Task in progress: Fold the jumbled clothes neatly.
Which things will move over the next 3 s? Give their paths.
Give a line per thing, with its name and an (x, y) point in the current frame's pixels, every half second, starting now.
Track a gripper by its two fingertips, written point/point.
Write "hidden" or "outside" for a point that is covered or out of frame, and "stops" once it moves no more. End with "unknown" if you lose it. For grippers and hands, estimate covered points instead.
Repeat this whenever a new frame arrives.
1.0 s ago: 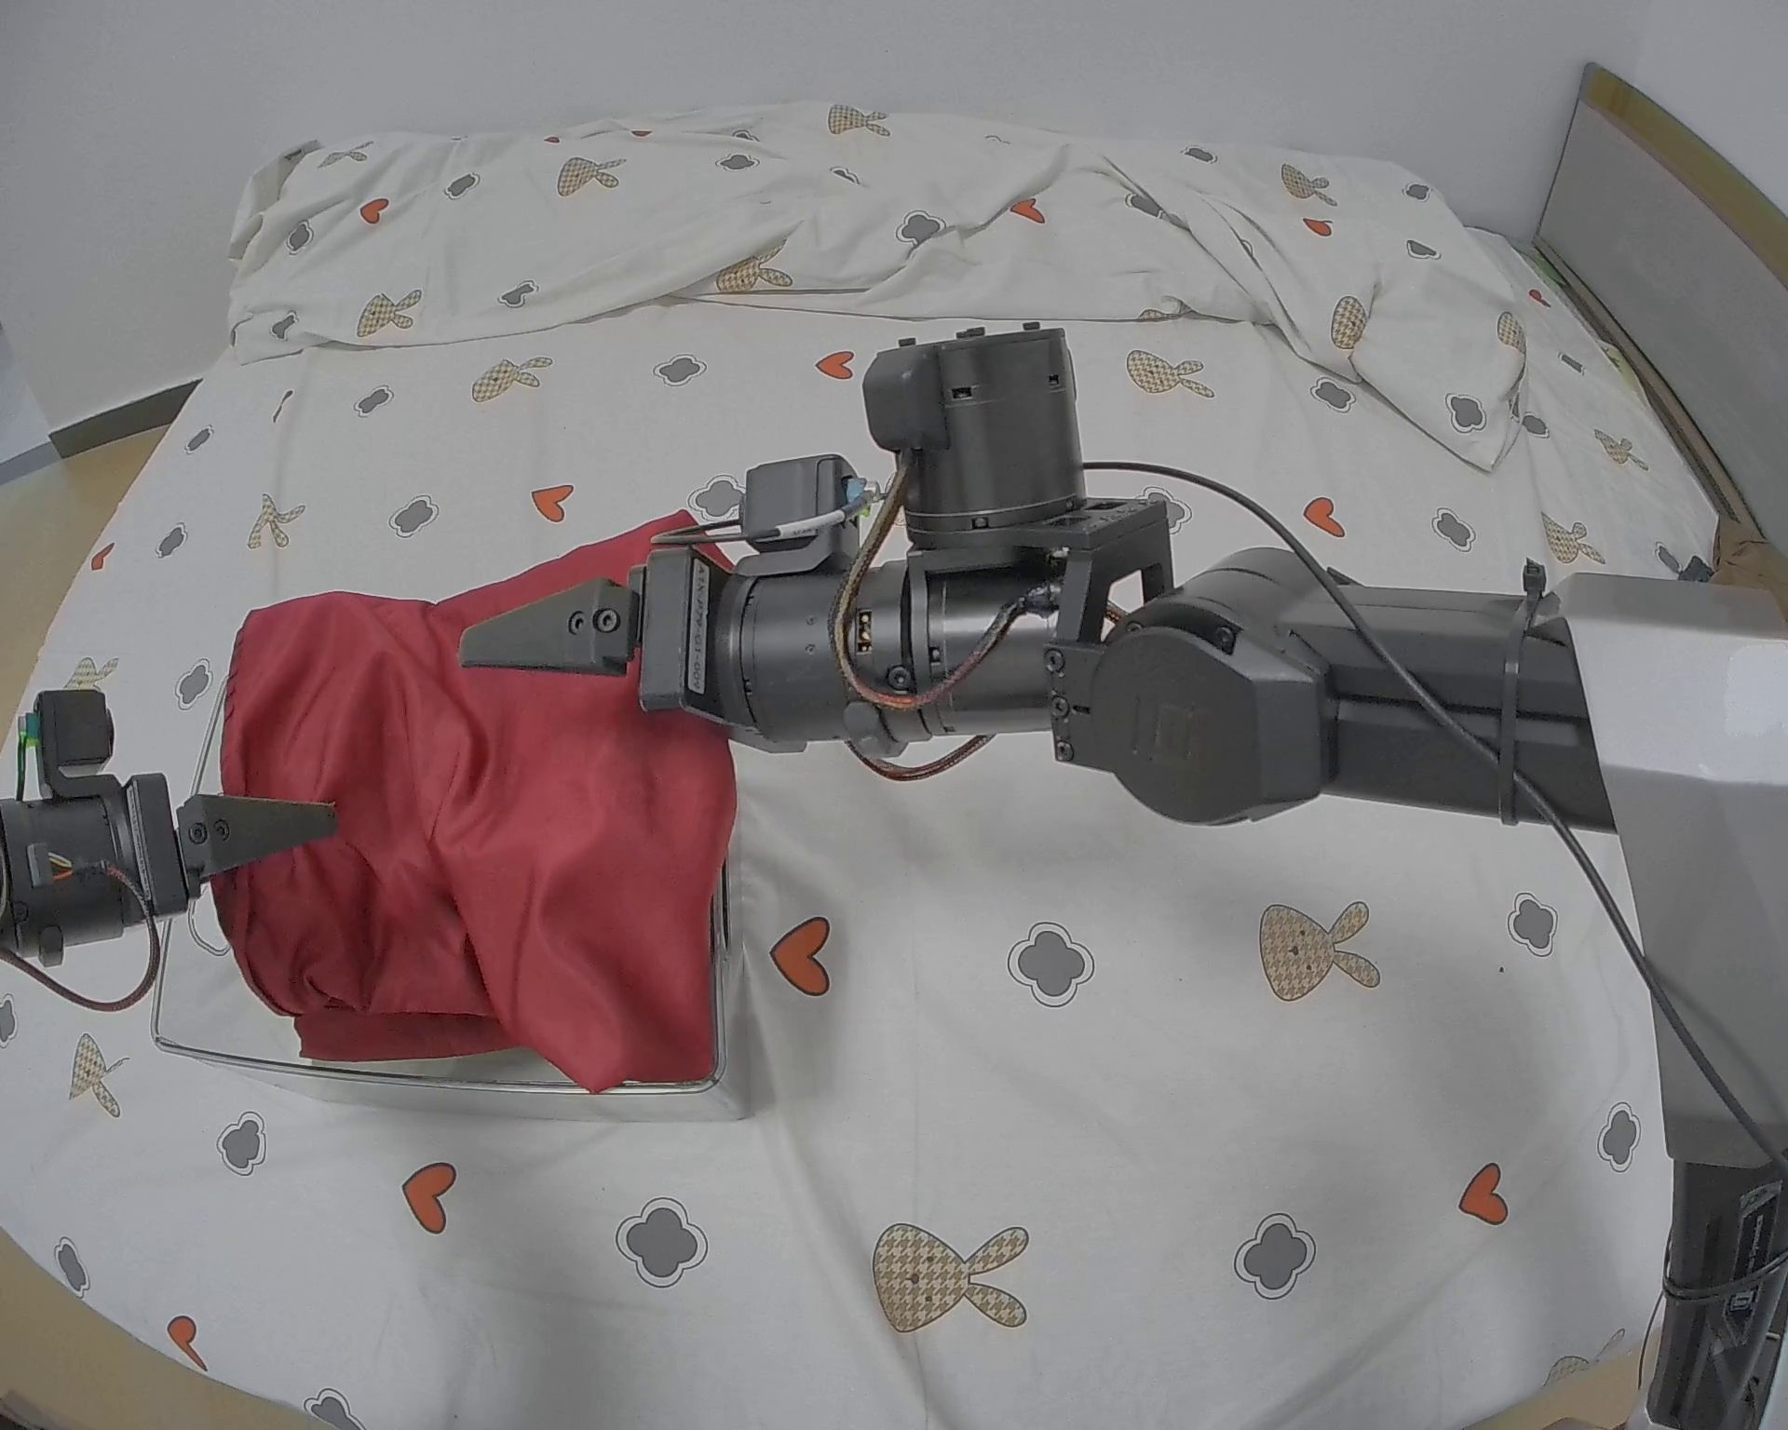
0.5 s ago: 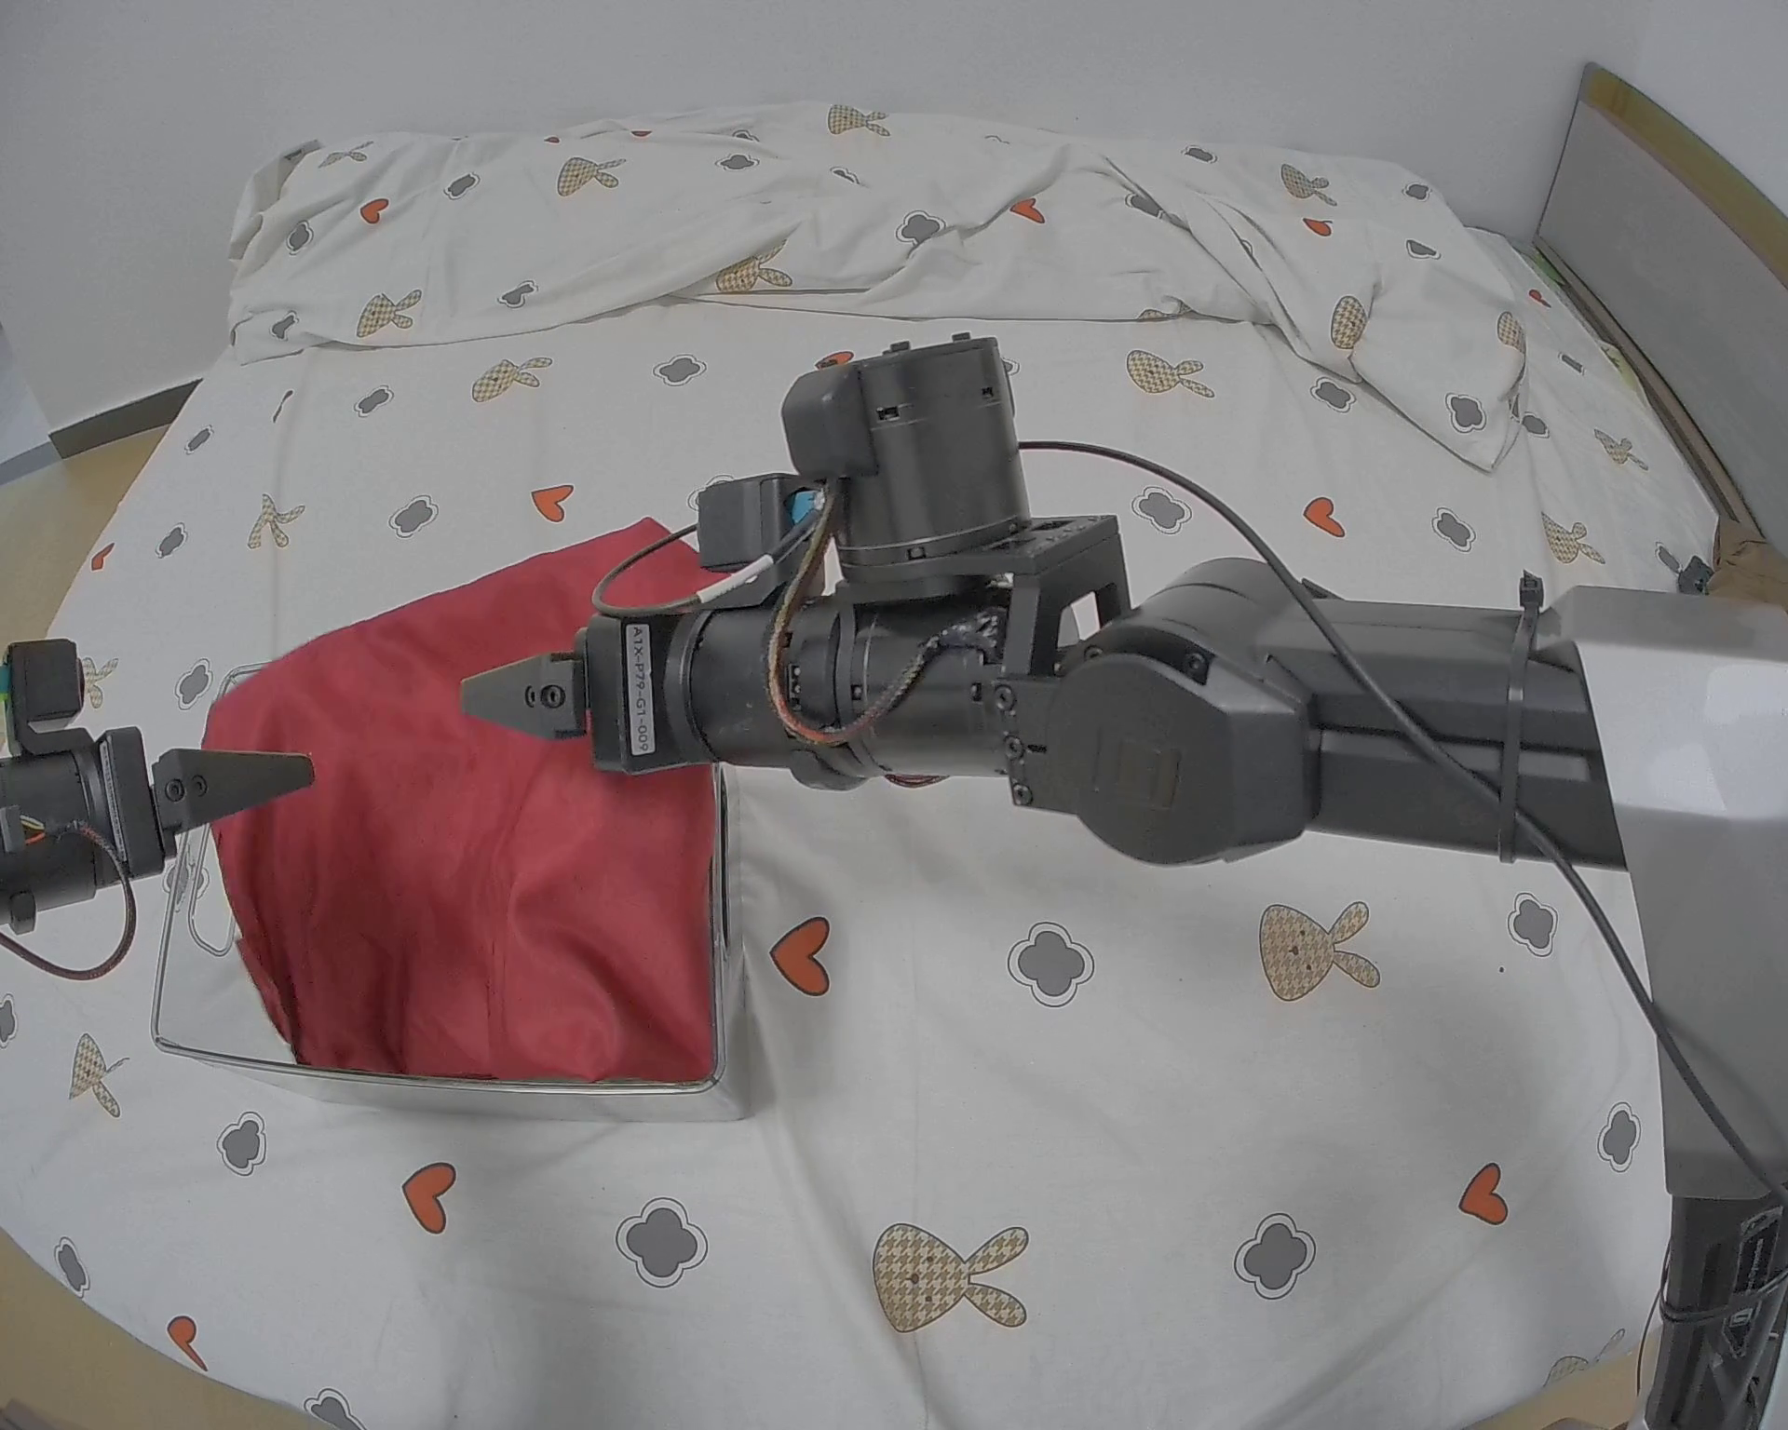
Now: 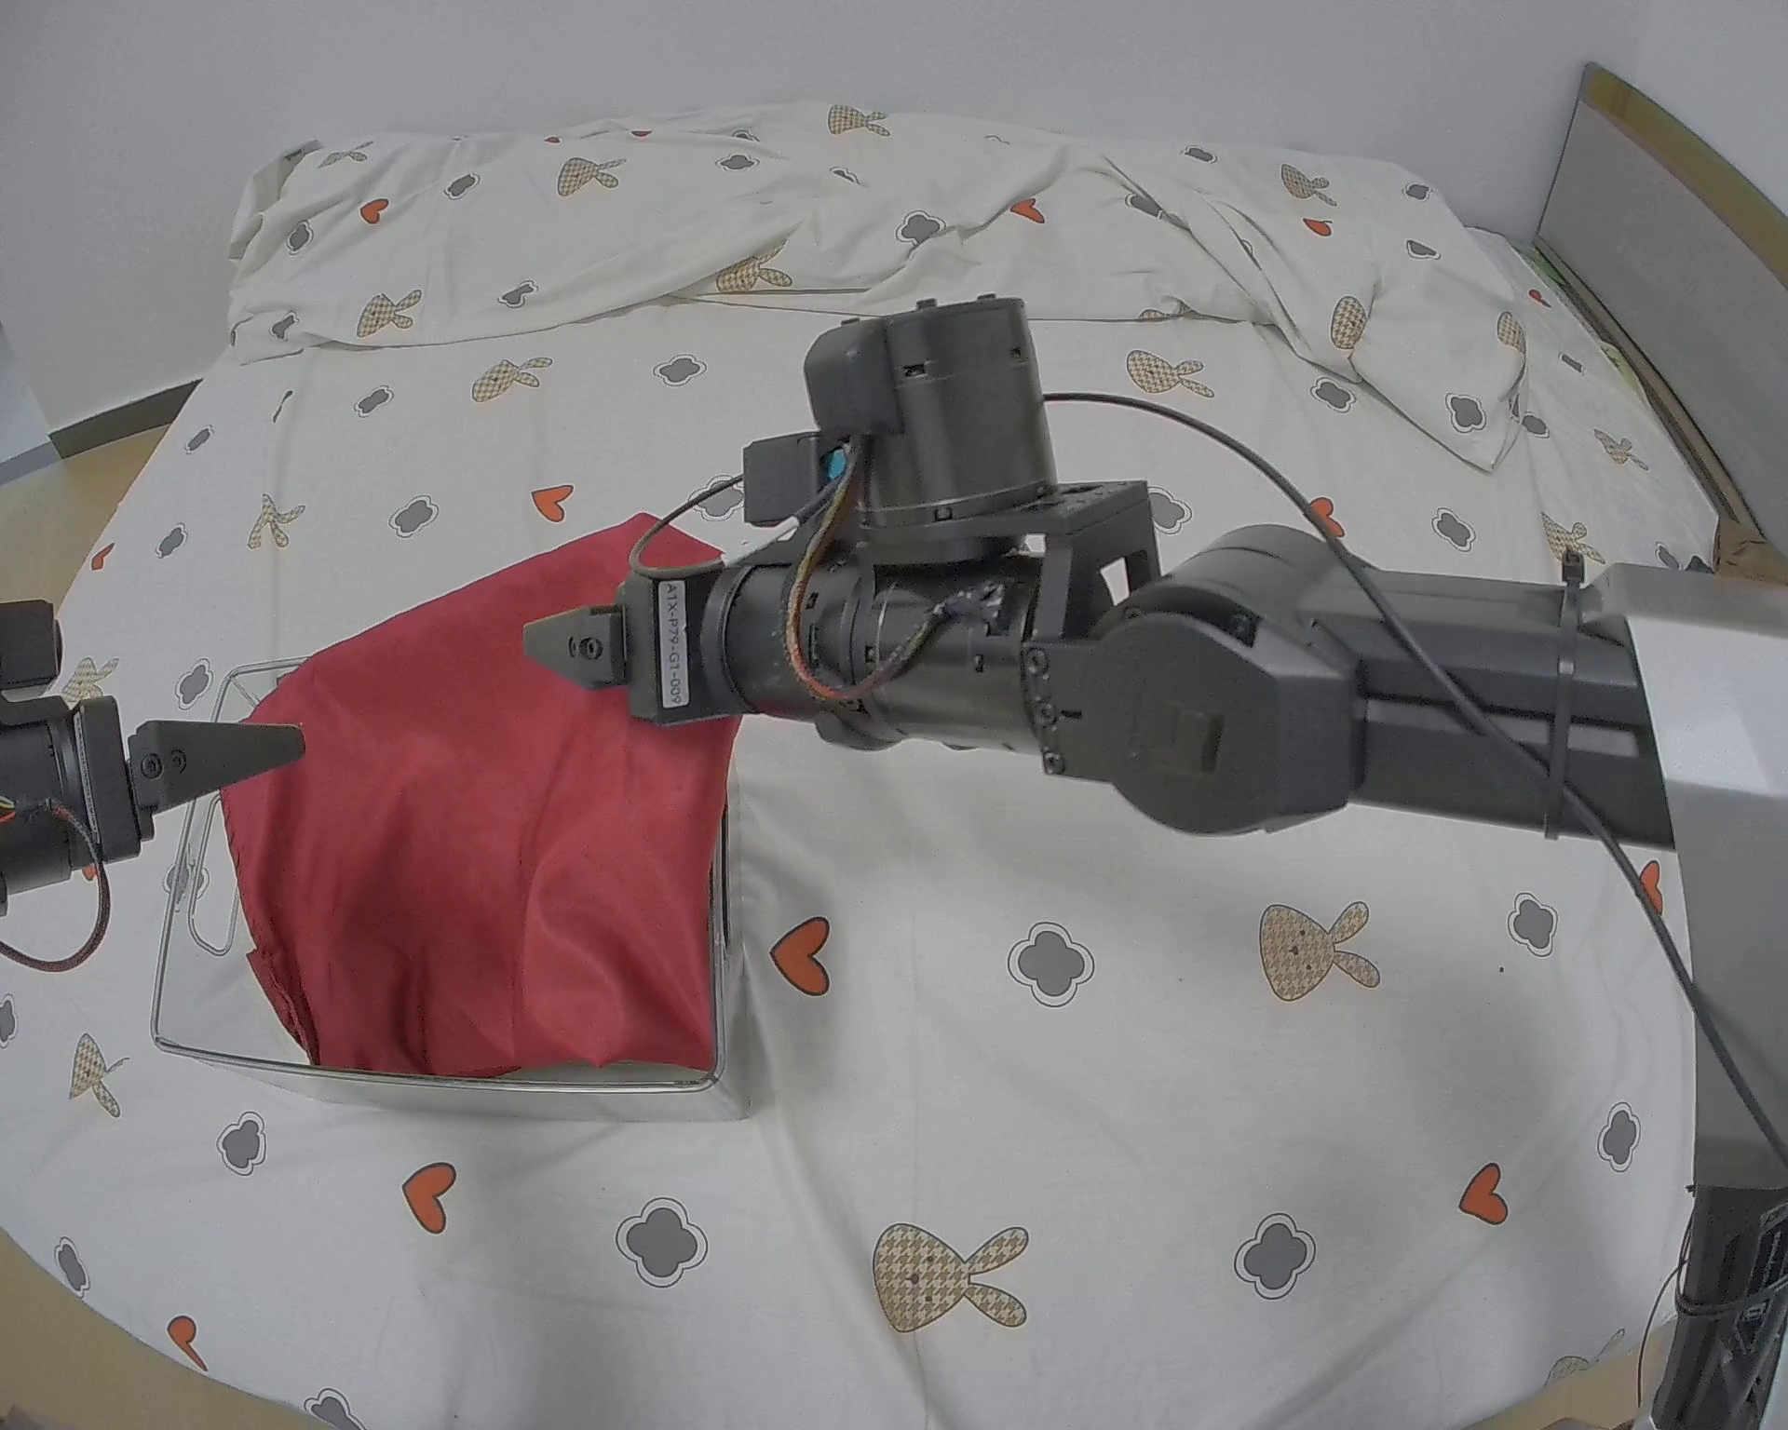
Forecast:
robot's left gripper: (220, 760)/(301, 729) (253, 770)/(336, 745) (263, 795)/(352, 772) (223, 875)/(334, 876) (159, 1050)/(287, 1097) (114, 1189)/(242, 1240) (95, 1234)/(218, 1273)
robot's right gripper: (531, 611)/(715, 600) (621, 498)/(805, 508) (738, 442)/(921, 470) (1168, 696)/(1306, 702) (1468, 1018)/(1572, 981) (1615, 1189)/(1707, 1133) (1684, 1180)/(1778, 1123)

